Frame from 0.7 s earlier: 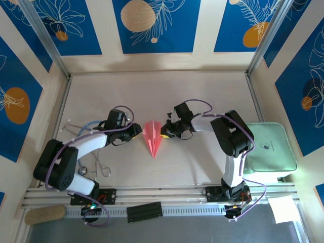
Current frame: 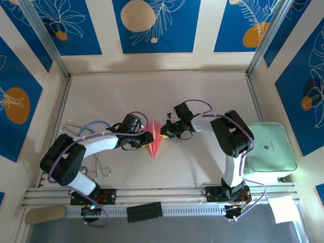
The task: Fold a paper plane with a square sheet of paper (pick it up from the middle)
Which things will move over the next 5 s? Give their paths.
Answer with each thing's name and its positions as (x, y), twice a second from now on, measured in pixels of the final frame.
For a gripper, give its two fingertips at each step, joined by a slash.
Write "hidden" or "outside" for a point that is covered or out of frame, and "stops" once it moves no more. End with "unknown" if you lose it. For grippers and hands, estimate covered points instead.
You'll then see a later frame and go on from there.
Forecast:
pink paper plane: (152, 137) (152, 137) (152, 137) (152, 136) (153, 130) (153, 111) (153, 108) (153, 107) stops
robot's left gripper: (149, 143)/(153, 141) (152, 143)/(158, 142) (152, 145)/(157, 144) (152, 144)/(155, 144) (151, 139)/(152, 139) (154, 115)/(155, 115) (152, 115)/(155, 115) (150, 115)/(156, 115) (149, 113)/(156, 113) (148, 109)/(158, 108) (129, 93)/(144, 89)
robot's right gripper: (160, 135)/(160, 135) (160, 135)/(160, 135) (160, 135)/(161, 135) (160, 133)/(162, 134) (170, 124)/(177, 128) (182, 120)/(190, 124) (182, 122)/(190, 126) (182, 123)/(190, 127) (182, 123)/(190, 127) (183, 121)/(191, 126) (189, 106)/(205, 111)

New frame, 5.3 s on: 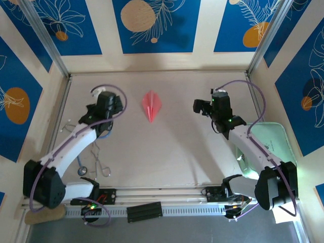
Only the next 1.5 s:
robot's left gripper: (95, 105)/(114, 99) (79, 127)/(98, 124) (93, 119)/(111, 119) (95, 115)/(113, 116)
robot's right gripper: (199, 103)/(217, 105) (209, 117)/(226, 118) (206, 114)/(222, 114) (204, 114)/(220, 114)

